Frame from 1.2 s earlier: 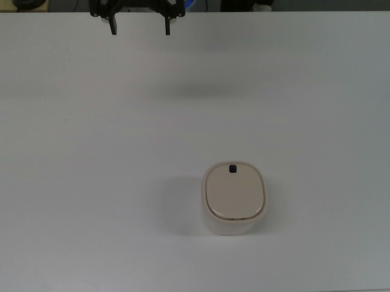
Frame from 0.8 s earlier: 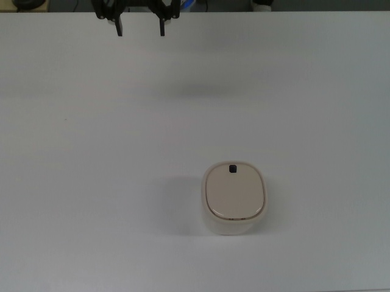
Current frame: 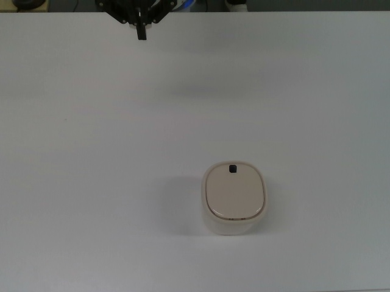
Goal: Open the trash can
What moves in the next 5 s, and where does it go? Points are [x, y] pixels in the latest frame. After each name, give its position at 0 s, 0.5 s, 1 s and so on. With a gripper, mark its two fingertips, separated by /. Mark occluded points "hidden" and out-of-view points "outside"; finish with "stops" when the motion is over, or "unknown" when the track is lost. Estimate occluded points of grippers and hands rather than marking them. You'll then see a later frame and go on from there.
gripper: [142, 37]/[143, 37] [168, 83]/[168, 82] [202, 143]/[203, 142] [216, 167]/[217, 167] [231, 173]/[232, 173] [236, 173]/[236, 173] [230, 160]/[230, 159] [189, 79]/[190, 79] [157, 50]/[160, 50] [139, 49]/[169, 48] [130, 44]/[177, 43]

